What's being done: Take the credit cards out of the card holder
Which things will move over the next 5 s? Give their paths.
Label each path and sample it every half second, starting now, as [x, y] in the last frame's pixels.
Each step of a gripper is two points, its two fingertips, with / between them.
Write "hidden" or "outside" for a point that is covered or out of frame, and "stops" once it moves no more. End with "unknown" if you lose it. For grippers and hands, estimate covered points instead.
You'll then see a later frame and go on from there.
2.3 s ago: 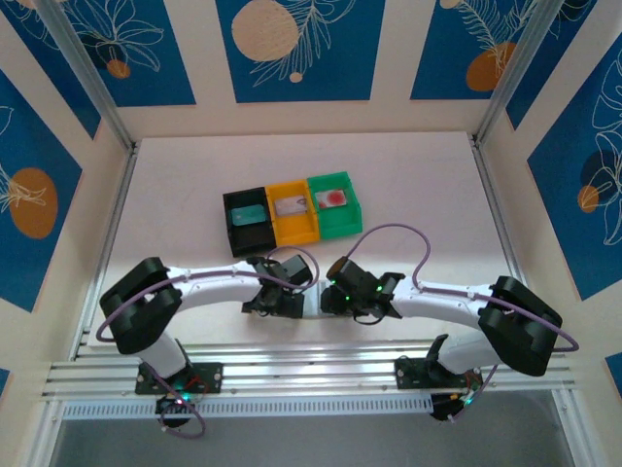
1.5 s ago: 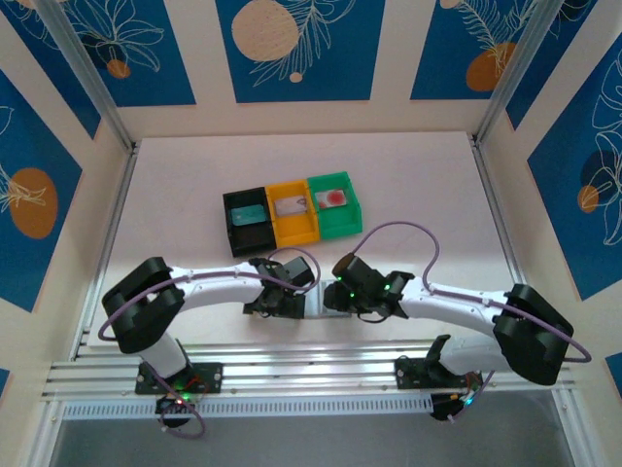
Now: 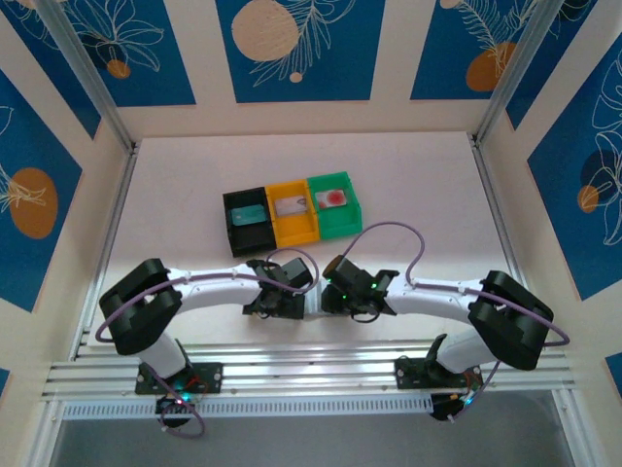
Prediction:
robot's left gripper: [261, 305]/[295, 308] [261, 304]/[295, 307] [261, 304]/[295, 307] [260, 303]/[294, 307] [248, 300]/[284, 303] [250, 300]/[285, 303] [257, 299]/[292, 302] [258, 305]/[292, 308] stops
robot's right gripper: [328, 300]/[339, 301] [327, 298]/[336, 300] [323, 294]/[333, 296] [311, 295]/[319, 296] [309, 297]/[317, 298] [313, 292]/[321, 293] [314, 297]/[323, 298] [314, 296]/[322, 298] [313, 296]/[320, 297] [310, 294]/[317, 295] [311, 294]/[315, 295]

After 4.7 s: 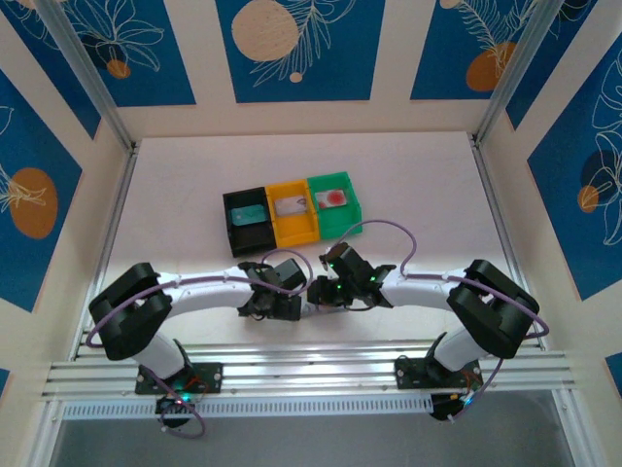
white patterned credit card: hidden hidden [314, 297] [315, 296] [317, 295] [317, 295] [319, 293] [323, 288] [328, 282] [327, 283] [314, 296]
robot's left gripper: [257, 305]/[292, 308] [257, 305]/[292, 308] [257, 305]/[292, 308] [257, 305]/[292, 308] [258, 305]/[292, 308] [258, 305]/[292, 308] [258, 305]/[292, 308] [258, 305]/[292, 308] [251, 299]/[286, 303] [239, 271]/[274, 274] [261, 277]/[289, 289]
robot's right gripper: [311, 294]/[316, 295] [311, 294]/[315, 295] [312, 294]/[314, 294] [315, 292]/[316, 292] [317, 290]/[319, 290] [316, 290]/[319, 291] [320, 290]/[321, 290] [328, 286]/[328, 287] [340, 281]/[341, 282] [341, 282]/[341, 282] [326, 291]/[326, 291]

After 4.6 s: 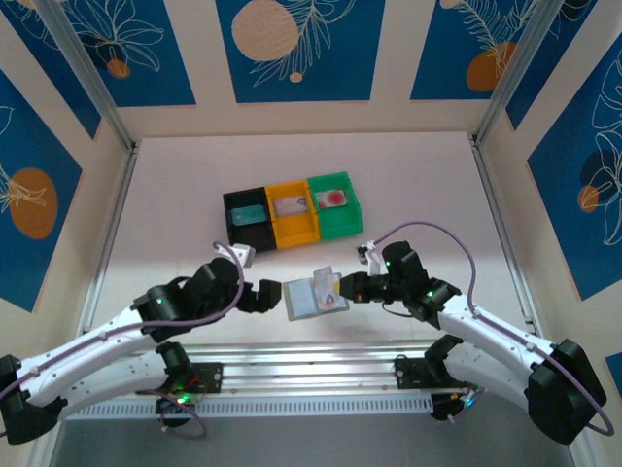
white patterned credit card: [325, 286] [311, 299] [306, 314] [304, 319] [301, 323] [299, 323] [296, 318] [295, 309] [297, 303] stops
robot's left gripper: [241, 273]/[274, 279] [265, 280]/[292, 291] [285, 286]/[304, 297] [294, 290]/[306, 297] [299, 295]/[304, 299] [300, 297]/[300, 297] [298, 294]/[298, 294] [291, 284]/[291, 284] [289, 275]/[289, 275] stops
robot's right gripper: [338, 284]/[338, 284] [323, 295]/[324, 295] [316, 308]/[317, 308] [314, 312]/[314, 312] [312, 315]/[312, 315] [310, 315]/[311, 314] [309, 310]/[311, 308] [313, 303]/[319, 298] [312, 317]/[317, 309] [308, 317]/[311, 310] [310, 307]/[312, 302]

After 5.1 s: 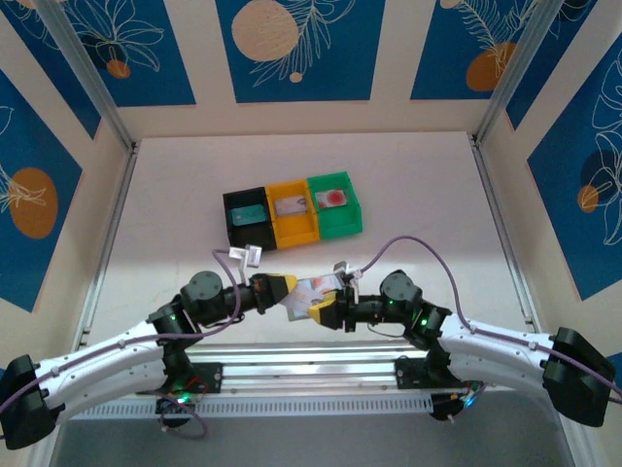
white patterned credit card: [300, 299] [301, 299] [316, 292] [309, 313] [303, 318] [299, 322] [294, 319] [285, 302] [279, 269] [280, 236] [289, 223]
robot's left gripper: [292, 273]/[292, 273] [293, 273]/[293, 273] [270, 285]/[282, 293] [278, 304]/[290, 316] [287, 310]/[292, 318] [290, 313]/[290, 313] [287, 312]/[287, 312] [274, 298]/[274, 298] [274, 265]/[274, 265] [278, 230]/[278, 230] [290, 218]/[290, 218]
robot's right gripper: [310, 305]/[312, 301] [313, 301]/[313, 301] [326, 298]/[326, 297] [320, 316]/[320, 316] [312, 320]/[312, 320] [309, 324]/[309, 323] [307, 322]/[307, 322] [310, 313]/[315, 303] [334, 285]/[357, 270] [378, 271]/[411, 264] [387, 271]/[422, 264]

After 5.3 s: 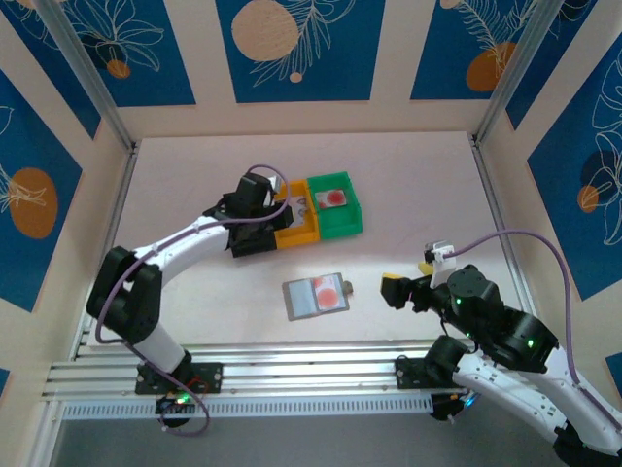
robot's left gripper: [290, 212]/[290, 212] [291, 205]/[292, 205] [294, 199]/[294, 199] [295, 195]/[295, 195] [296, 195]/[296, 195] [297, 193]/[299, 192] [296, 187]/[299, 186] [291, 181]/[295, 179] [287, 179]/[292, 177] [309, 242]/[314, 241] [312, 274]/[317, 273]
robot's right gripper: [389, 271]/[423, 265] [387, 272]/[421, 266] [383, 273]/[416, 267] [382, 271]/[414, 266] [381, 271]/[413, 265] [381, 270]/[413, 265] [381, 270]/[413, 265] [382, 269]/[413, 265] [381, 270]/[413, 266] [376, 270]/[408, 266] [370, 272]/[403, 269]

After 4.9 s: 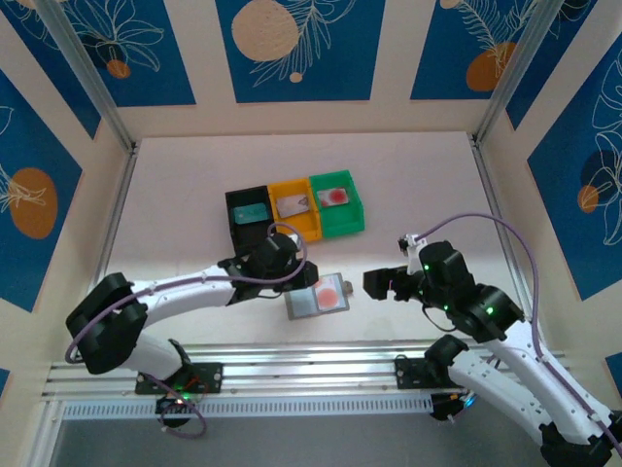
robot's left gripper: [312, 272]/[317, 271] [315, 276]/[321, 275] [313, 282]/[320, 281] [310, 284]/[325, 281] [301, 288]/[329, 282] [295, 289]/[322, 281] [297, 286]/[321, 278] [300, 286]/[322, 279] [302, 288]/[324, 281] [305, 288]/[324, 283] [309, 289]/[325, 284]
robot's right gripper: [371, 271]/[404, 269] [360, 280]/[393, 272] [347, 282]/[381, 274] [341, 287]/[371, 284] [343, 291]/[364, 291] [346, 293]/[357, 293] [344, 292]/[345, 292] [341, 292]/[342, 292] stops

